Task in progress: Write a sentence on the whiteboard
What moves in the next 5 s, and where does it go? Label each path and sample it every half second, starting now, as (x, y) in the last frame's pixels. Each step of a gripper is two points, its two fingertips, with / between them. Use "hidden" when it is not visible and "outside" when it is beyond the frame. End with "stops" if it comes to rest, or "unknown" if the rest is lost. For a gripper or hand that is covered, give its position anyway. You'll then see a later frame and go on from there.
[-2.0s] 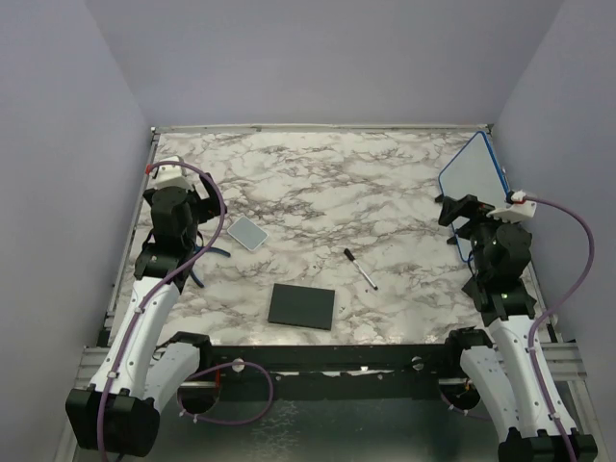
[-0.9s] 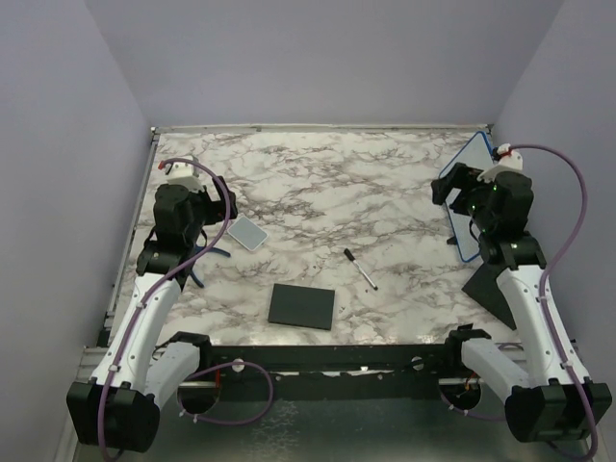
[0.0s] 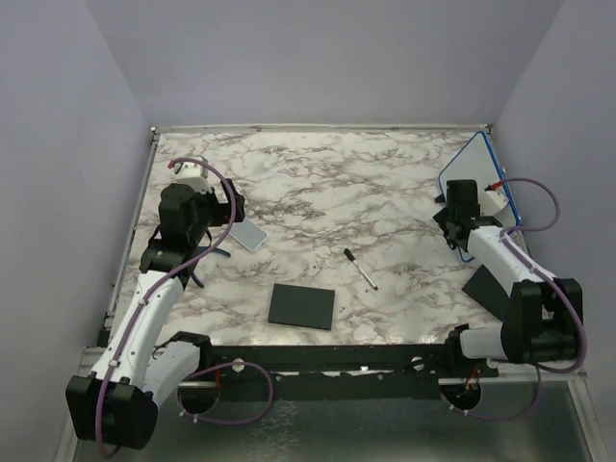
robot's left gripper: (209, 198)/(243, 197) (219, 199)/(253, 200) (224, 200)/(258, 202) stops
robot's right gripper: (444, 219)/(454, 230) (447, 223)/(456, 235) (447, 229)/(455, 241) (450, 234)/(457, 245) (452, 238)/(458, 248) (453, 239)/(457, 248) (454, 240)/(457, 246) (456, 243)/(456, 244) (455, 242)/(455, 243) (449, 238)/(450, 239) (444, 236)/(445, 237)

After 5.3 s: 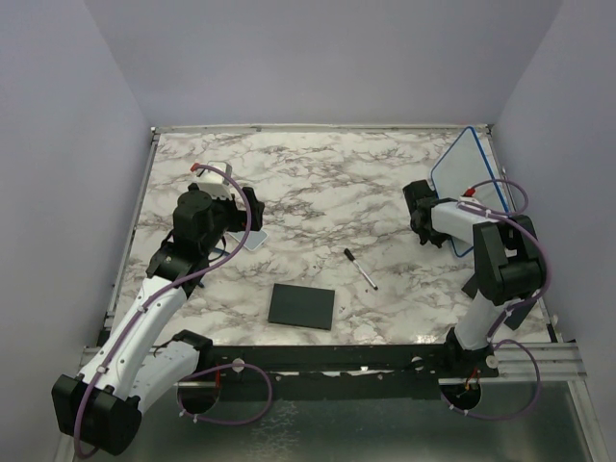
robot's left gripper: (228, 199)/(263, 203) (228, 199)/(263, 203) (228, 199)/(263, 203) (228, 199)/(263, 203) (228, 199)/(263, 203) (229, 200)/(263, 203) (229, 200)/(263, 204) (229, 200)/(263, 204) (255, 203)/(286, 211) (298, 183)/(324, 196) (301, 188)/(326, 202)
robot's right gripper: (444, 237)/(445, 238) (444, 238)/(448, 244) (446, 236)/(451, 243) (449, 237)/(453, 243) (450, 239)/(452, 241) (446, 234)/(447, 236) (435, 229)/(437, 230) (424, 229)/(424, 229) (408, 207)/(418, 211) (444, 135)/(470, 146) (487, 127)/(514, 137)

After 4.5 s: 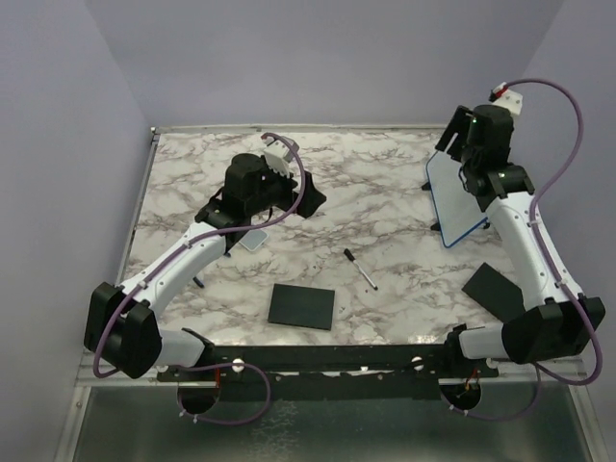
blue-framed whiteboard: (460, 184) (460, 184) (460, 184) (460, 184) (459, 183) (447, 184) (418, 187) (379, 190) (359, 198) (350, 201) (349, 201)
robot's left gripper: (298, 183)/(324, 196) (301, 188)/(326, 203) (304, 192)/(328, 207) (304, 193)/(328, 208) (304, 193)/(328, 208) (304, 193)/(328, 208) (304, 193)/(328, 209) (304, 193)/(328, 209) (299, 198)/(323, 214) (286, 196)/(313, 211) (281, 195)/(309, 209)
robot's right gripper: (444, 135)/(471, 145) (488, 128)/(514, 138) (481, 157)/(497, 165) (475, 163)/(484, 167) (472, 168)/(472, 168) (465, 167)/(465, 167) (428, 167)/(428, 167) (384, 171)/(384, 171) (355, 181)/(355, 181) (350, 184)/(351, 183) (347, 190)/(358, 179)

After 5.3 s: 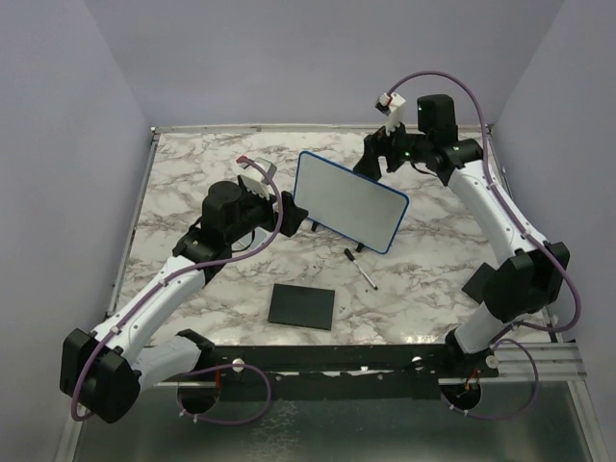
white marker pen: (361, 269) (361, 269) (361, 269) (361, 269) (361, 269) (362, 269) (360, 270) (355, 272) (351, 290) (349, 319) (350, 325)
black marker cap: (348, 254) (348, 254) (348, 254) (348, 254) (349, 254) (350, 254) (348, 254) (343, 255) (336, 274) (330, 308) (329, 317)
robot's left gripper: (279, 197)/(308, 211) (276, 199)/(304, 214) (281, 208)/(308, 224) (280, 210)/(306, 227) (285, 213)/(310, 231) (287, 214)/(312, 233) (287, 216)/(312, 236) (299, 232)/(320, 257) (314, 267)/(326, 305) (324, 294)/(324, 327) (326, 305)/(326, 318)
robot's right gripper: (353, 170)/(371, 154) (383, 183)/(403, 174) (361, 273)/(372, 269) (359, 279)/(368, 276) (361, 280)/(369, 278) (362, 278)/(370, 275) (363, 280)/(370, 278) (364, 280)/(364, 280) (354, 300)/(354, 300) (355, 323)/(355, 323) (357, 328)/(357, 328)

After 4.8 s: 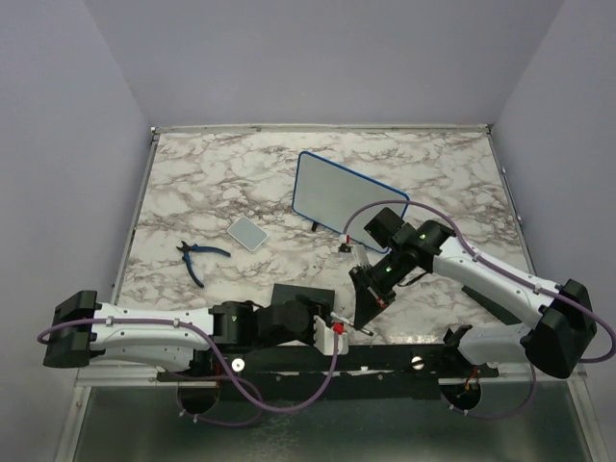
white marker pen: (350, 324) (350, 326) (341, 316) (335, 295) (339, 282) (342, 281) (343, 280) (343, 280) (343, 280) (343, 280) (349, 282)
black marker cap: (329, 315) (328, 320) (319, 313) (311, 303) hidden hidden hidden hidden hidden hidden hidden
robot's left gripper: (326, 302)/(325, 321) (330, 308)/(330, 315) (326, 305)/(326, 307) (313, 286)/(314, 288) (318, 286)/(319, 288) (322, 287)/(322, 289) (324, 288)/(324, 291) (324, 289)/(325, 292) (324, 289)/(325, 292) (324, 289)/(325, 292) (330, 285)/(330, 288)
robot's right gripper: (356, 327)/(356, 327) (357, 329)/(357, 329) (346, 309)/(359, 303) (342, 275)/(357, 266) (336, 280)/(347, 274) (330, 287)/(339, 282) (328, 294)/(332, 291) (328, 290)/(331, 288) (330, 291)/(332, 290) (332, 290)/(333, 290) (339, 285)/(340, 285)

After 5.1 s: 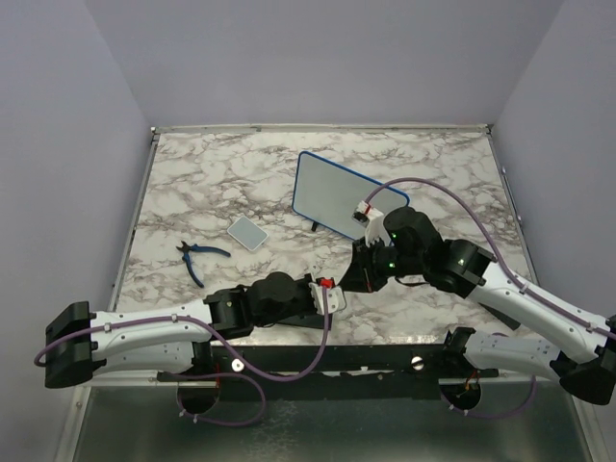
white marker pen: (350, 283) (362, 277) (373, 271) (384, 265) (374, 264) (374, 264) (371, 260) (356, 241) (327, 211) (314, 186) (313, 184)
robot's left gripper: (332, 285)/(332, 288) (337, 282)/(338, 285) (317, 289)/(318, 292) (298, 260)/(300, 262) (266, 270)/(268, 270) (258, 280)/(265, 280) (253, 268)/(286, 266) (245, 217)/(278, 214) (230, 204)/(263, 203) (225, 199)/(260, 199) (225, 199)/(260, 199)
robot's right gripper: (341, 284)/(342, 284) (348, 282)/(349, 281) (375, 275)/(375, 275) (377, 262)/(378, 261) (368, 261)/(368, 261) (367, 262)/(368, 262) (369, 259)/(370, 259) (353, 237)/(354, 237) (322, 208)/(323, 208) (311, 184)/(312, 183) (310, 181)/(311, 181)

